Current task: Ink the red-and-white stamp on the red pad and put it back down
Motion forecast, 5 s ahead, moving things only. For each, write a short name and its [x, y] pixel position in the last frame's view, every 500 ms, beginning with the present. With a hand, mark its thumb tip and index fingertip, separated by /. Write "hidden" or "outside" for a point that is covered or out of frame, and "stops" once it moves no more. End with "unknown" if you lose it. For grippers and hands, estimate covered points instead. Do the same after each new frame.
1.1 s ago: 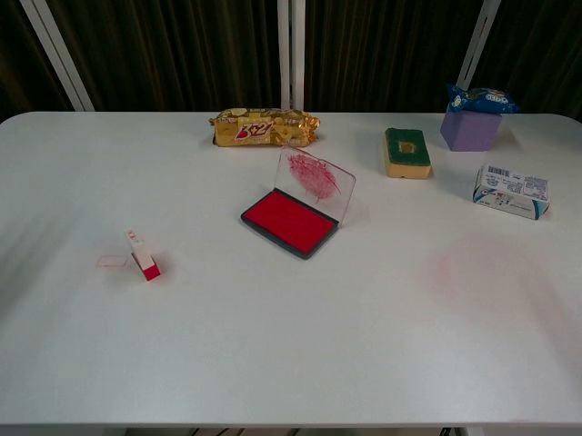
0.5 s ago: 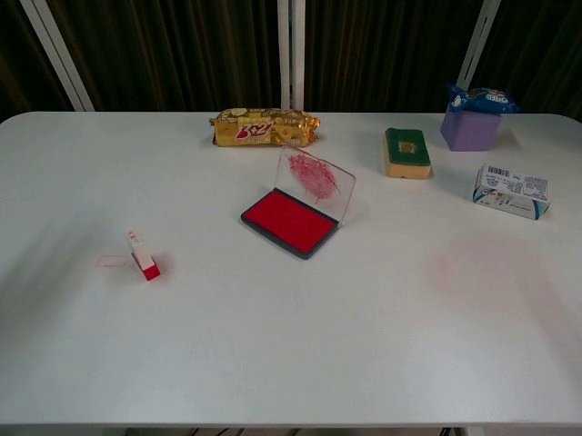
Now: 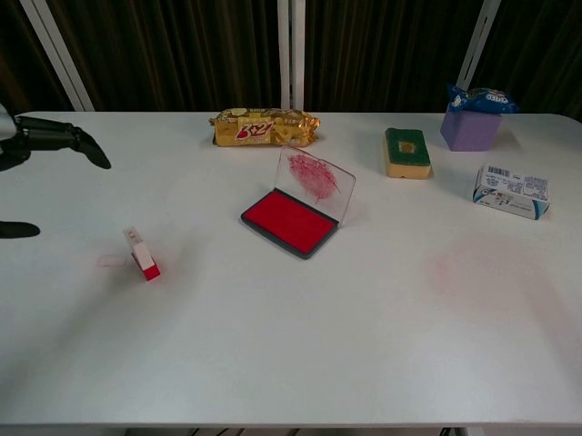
red-and-white stamp: [142, 254] [142, 254] [142, 254] [142, 254] [139, 253] [137, 249] [188, 217] [264, 202] [285, 204] [280, 195] [182, 169]
silver and black robot hand: [38, 231]/[108, 166] [100, 272]/[160, 224] [127, 269]/[159, 244] [135, 266]/[156, 251] [136, 262]/[145, 250] [139, 259]/[145, 245] [191, 223]/[197, 209] [268, 210]/[275, 193] [289, 211]/[296, 195] [285, 202]/[291, 186] [187, 175]/[193, 160]

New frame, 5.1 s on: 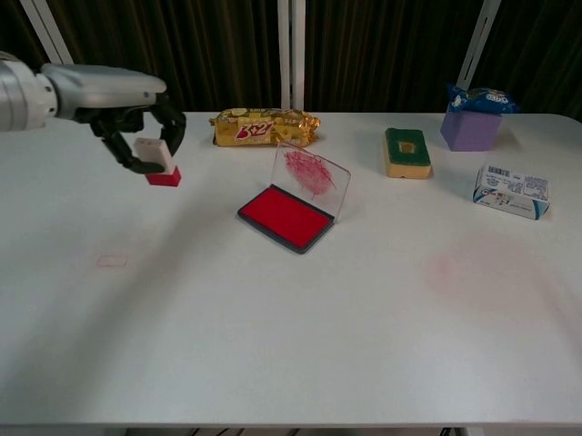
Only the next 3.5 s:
red-and-white stamp: [157, 163] [92, 220] [86, 247] [96, 247] [96, 246] [90, 254] [85, 262] [85, 264]
silver and black robot hand: [163, 169]/[168, 154] [98, 227]/[103, 212] [91, 254]/[95, 238] [99, 252]/[110, 240] [95, 246]/[117, 237] [84, 246]/[110, 235] [75, 243]/[103, 233] outside

